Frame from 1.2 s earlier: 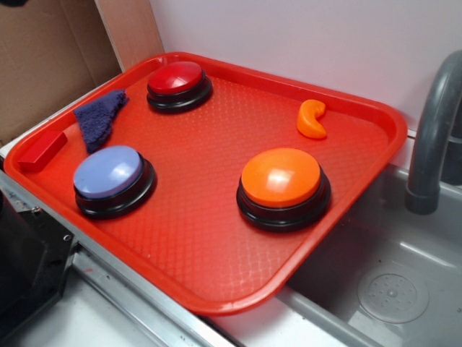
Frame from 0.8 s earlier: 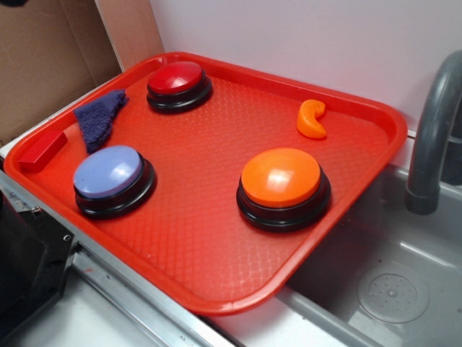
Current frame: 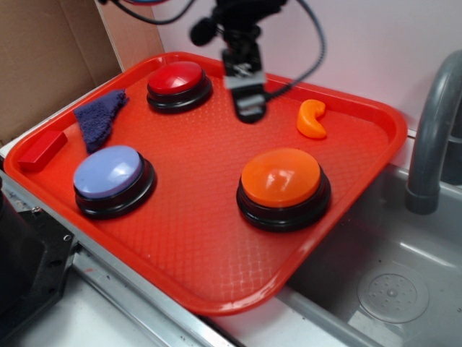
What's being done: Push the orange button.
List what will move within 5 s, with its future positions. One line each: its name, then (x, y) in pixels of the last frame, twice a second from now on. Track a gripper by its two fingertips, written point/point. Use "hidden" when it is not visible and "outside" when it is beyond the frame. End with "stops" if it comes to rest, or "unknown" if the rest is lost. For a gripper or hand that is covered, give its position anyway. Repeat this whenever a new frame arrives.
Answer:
robot's right gripper: (258, 78)/(263, 118) (300, 128)/(301, 176) (291, 160)/(290, 207) (268, 167)/(266, 216) (272, 164)/(269, 215) (281, 150)/(276, 199) (286, 161)/(283, 209) (297, 159)/(296, 207) (277, 145)/(274, 191) (282, 135)/(280, 180) (272, 119)/(270, 164)

